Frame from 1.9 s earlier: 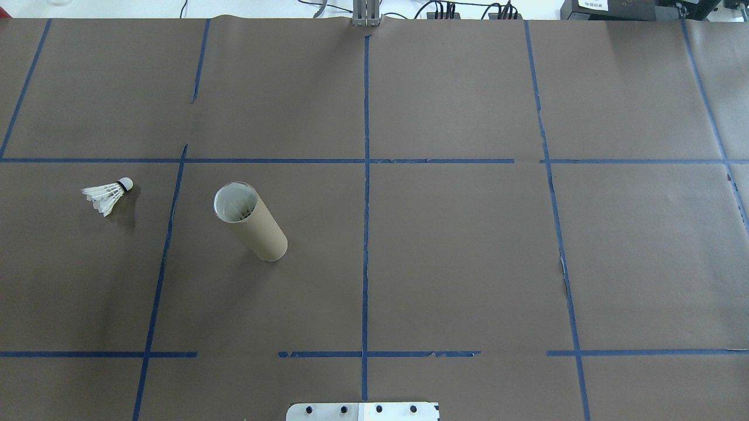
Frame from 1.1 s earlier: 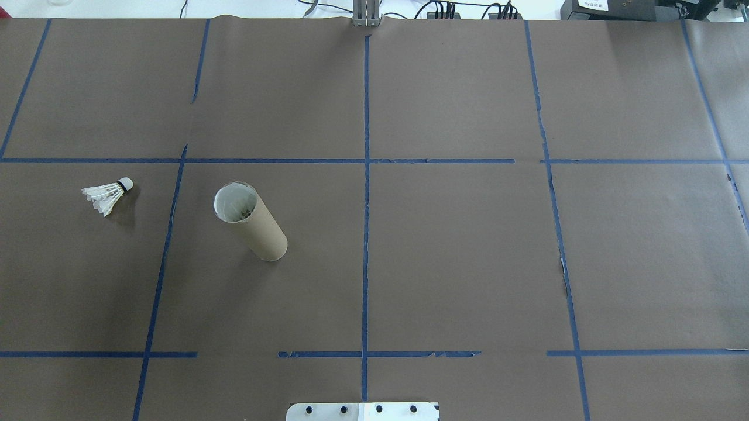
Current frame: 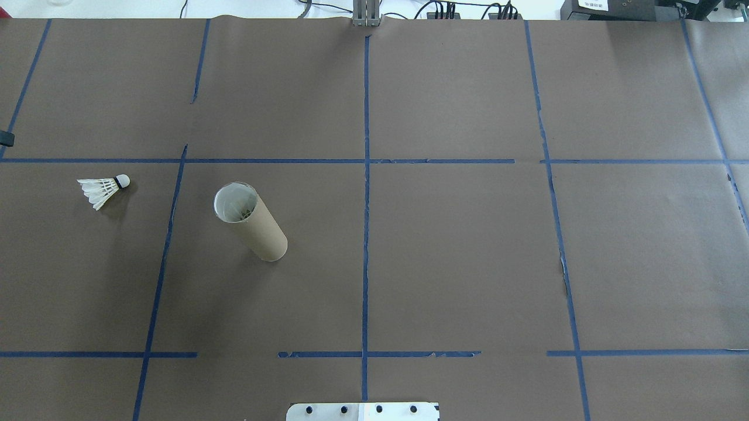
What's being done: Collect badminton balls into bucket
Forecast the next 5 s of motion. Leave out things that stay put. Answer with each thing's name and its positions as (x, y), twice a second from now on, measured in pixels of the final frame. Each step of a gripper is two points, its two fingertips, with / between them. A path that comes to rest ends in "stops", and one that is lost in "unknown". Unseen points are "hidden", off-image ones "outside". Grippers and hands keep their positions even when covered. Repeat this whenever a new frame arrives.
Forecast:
white feather shuttlecock: (103, 191) (103, 191) (103, 191) (103, 191) (103, 191) (103, 191) (104, 191) (104, 187) (98, 158) (105, 140) (113, 118)
black gripper: (14, 140)/(0, 150) (40, 152)/(9, 163) (78, 166)/(47, 181) (86, 170)/(57, 189) (104, 173)/(79, 192) (112, 177)/(92, 191) (109, 182)/(100, 188) (108, 178)/(104, 182) (102, 148)/(98, 153) (109, 133)/(105, 138) (116, 113)/(113, 118)

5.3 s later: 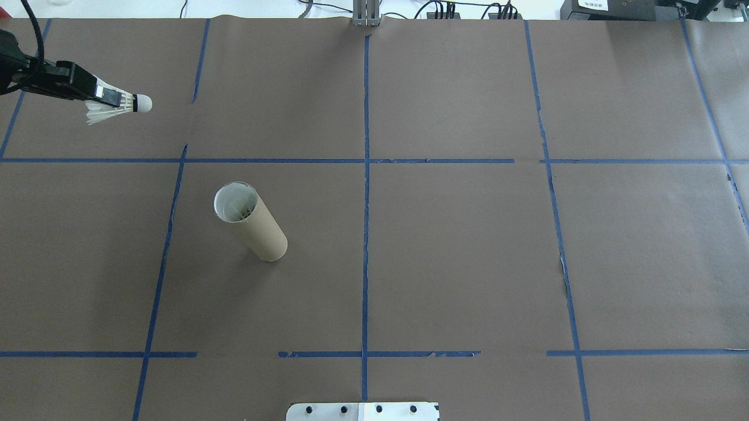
white feather shuttlecock: (117, 103) (127, 91) (149, 140) (156, 159) (161, 170) hidden hidden hidden hidden (235, 202) (235, 202)
black gripper: (121, 99)/(117, 104) (136, 86)/(133, 91) (168, 136)/(163, 140) (178, 157)/(172, 160) (193, 173)/(186, 176) (232, 192)/(225, 194) (247, 205)/(240, 207) (247, 204)/(238, 207) (254, 196)/(232, 200) (259, 184)/(229, 184) (228, 141)/(198, 137)

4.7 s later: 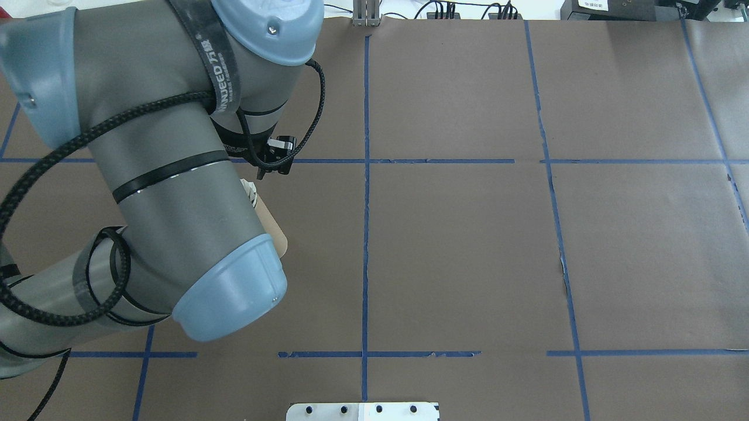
black gripper: (260, 178)/(228, 175) (199, 109)/(171, 102) (105, 53)/(84, 40) (35, 54)/(14, 40) (26, 77)/(5, 65) outside outside outside outside outside outside

